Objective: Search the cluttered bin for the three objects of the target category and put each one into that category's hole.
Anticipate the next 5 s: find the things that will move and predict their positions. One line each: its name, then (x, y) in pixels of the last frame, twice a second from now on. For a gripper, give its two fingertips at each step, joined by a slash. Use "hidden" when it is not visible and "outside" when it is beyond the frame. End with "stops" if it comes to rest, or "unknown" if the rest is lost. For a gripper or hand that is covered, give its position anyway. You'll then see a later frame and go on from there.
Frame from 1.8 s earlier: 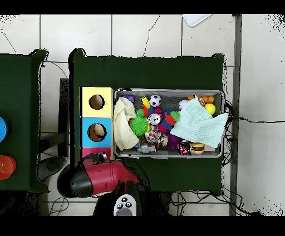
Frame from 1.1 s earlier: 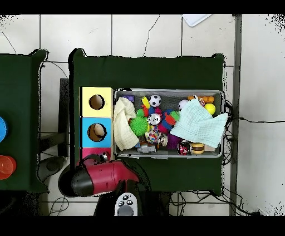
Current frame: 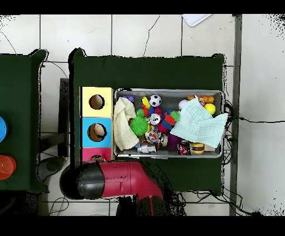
light blue cloth: (199, 124) (199, 124) (199, 124) (199, 124) (199, 124) (199, 124) (199, 124) (199, 124) (199, 125) (197, 125) (188, 124)
robot gripper: (90, 169)/(106, 166) (102, 167)/(116, 161) (121, 157)/(133, 148) (144, 140)/(154, 129) (155, 123)/(165, 112) (166, 115)/(176, 104) (178, 115)/(188, 104) (191, 118)/(199, 108) (195, 122)/(201, 113) (192, 119)/(195, 115) (175, 119)/(178, 115)

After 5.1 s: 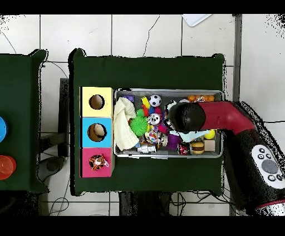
light blue cloth: (186, 123) (151, 121) stops
tan animal plush: hidden hidden hidden (188, 136) (188, 136) (188, 136) (188, 136) (187, 136) (185, 136) (185, 135) (175, 138)
robot gripper: (171, 118)/(174, 115) (134, 125)/(137, 121) (135, 134)/(138, 131) (147, 145)/(152, 140) (153, 149)/(162, 139) (166, 149)/(175, 139) (185, 147)/(193, 137) (192, 144)/(199, 134) (185, 142)/(191, 133) (185, 140)/(190, 133) (174, 143)/(180, 136)

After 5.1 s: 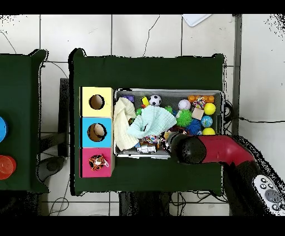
tan animal plush: (173, 139) hidden hidden (110, 178) (108, 178) (106, 179) (101, 179) (96, 181) stops
robot gripper: (172, 143)/(177, 137) (128, 149)/(134, 142) (105, 167)/(113, 163) (105, 180)/(114, 179) (104, 180)/(113, 180) (101, 180)/(110, 180) (96, 181)/(105, 181) (92, 182)/(101, 182) (90, 182)/(99, 182) stops

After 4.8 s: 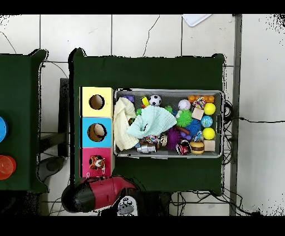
tan animal plush: (94, 183) hidden hidden hidden hidden hidden (93, 149) (95, 148) stops
robot gripper: (90, 183)/(99, 183) (90, 185)/(99, 184) (87, 183)/(97, 183) (85, 176)/(94, 175) (81, 164)/(90, 164) (81, 156)/(90, 155) (87, 151)/(96, 151) (91, 149)/(100, 149) stops

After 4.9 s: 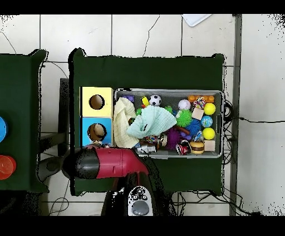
tan animal plush: (95, 148) (96, 151) (96, 158) (95, 174) hidden hidden hidden hidden hidden hidden hidden
robot gripper: (90, 150)/(100, 149) (92, 152)/(101, 152) (92, 160)/(101, 159) (90, 175)/(100, 175) (90, 179)/(100, 179) (89, 183)/(99, 183) (86, 185)/(95, 185) (82, 184)/(91, 183) (80, 179)/(89, 179) (81, 170)/(90, 169) (88, 163)/(97, 163)

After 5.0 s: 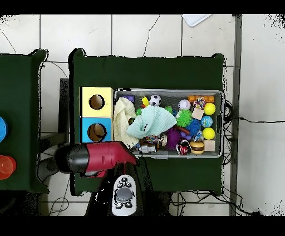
robot gripper: (88, 163)/(97, 163) (91, 162)/(100, 162) (92, 163)/(101, 162) (94, 166)/(104, 166) (93, 168)/(102, 168) (93, 165)/(102, 165) (93, 163)/(102, 162) (93, 162)/(102, 161) (93, 161)/(102, 160) (91, 161)/(104, 160) (87, 163)/(102, 162)

